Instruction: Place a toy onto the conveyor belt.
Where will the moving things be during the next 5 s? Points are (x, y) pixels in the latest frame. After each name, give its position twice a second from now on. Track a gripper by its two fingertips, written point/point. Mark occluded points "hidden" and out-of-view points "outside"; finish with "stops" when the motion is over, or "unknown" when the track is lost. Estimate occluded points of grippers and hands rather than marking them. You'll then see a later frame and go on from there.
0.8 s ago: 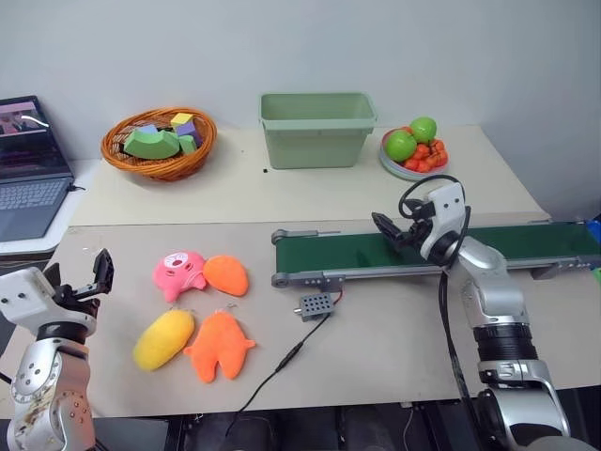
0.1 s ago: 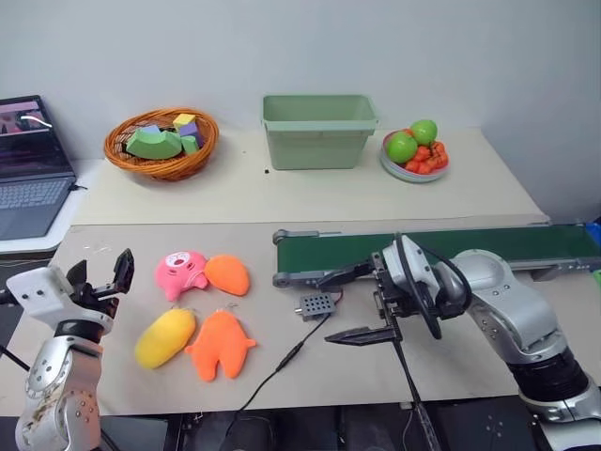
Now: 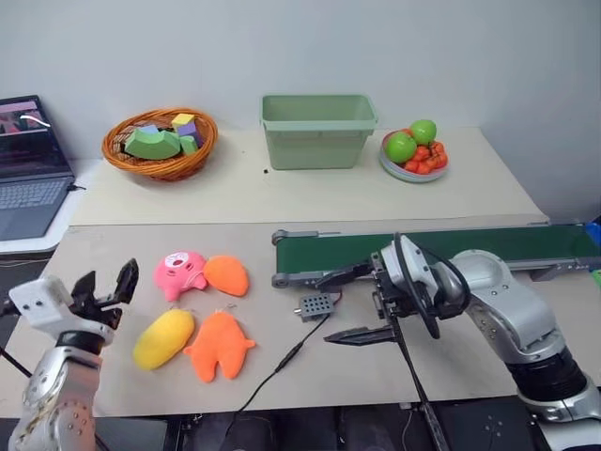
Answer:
yellow bread plush toy: (164, 339) (168, 337) (172, 336) (181, 336) (173, 312) (211, 239) (250, 232) (287, 245) (317, 255) (352, 252) (402, 248)
left gripper: (94, 272)/(133, 259) (125, 314)/(138, 316) (158, 335)/(150, 347) (182, 330)/(173, 342) (172, 311)/(168, 322) (209, 241)/(205, 257) (248, 232)/(244, 250) (284, 240)/(279, 260) (277, 227)/(278, 263) (254, 219)/(269, 257) (264, 237)/(278, 273)
right gripper: (324, 338)/(316, 284) (320, 336)/(313, 284) (318, 332)/(313, 282) (318, 328)/(318, 278) (318, 324)/(319, 275) (312, 320)/(315, 273) (311, 315)/(316, 269) (312, 309)/(319, 264) (312, 308)/(321, 262) stops

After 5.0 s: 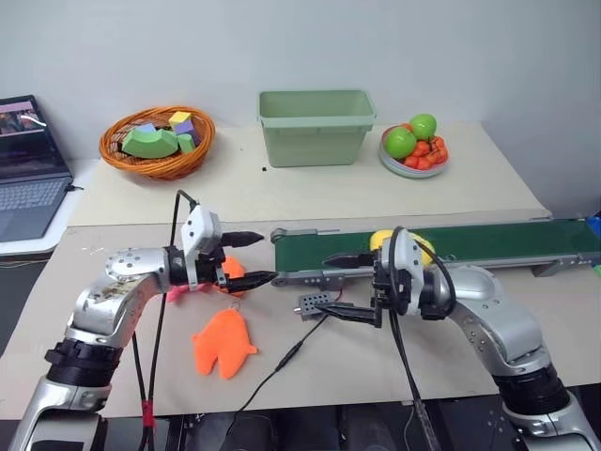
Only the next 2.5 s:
yellow bread plush toy: (402, 248) (454, 245) (503, 241) (541, 237) (579, 233) (598, 227)
right gripper: (315, 305)/(323, 262) (317, 304)/(326, 261) (322, 301)/(332, 259) (324, 299)/(334, 258) stops

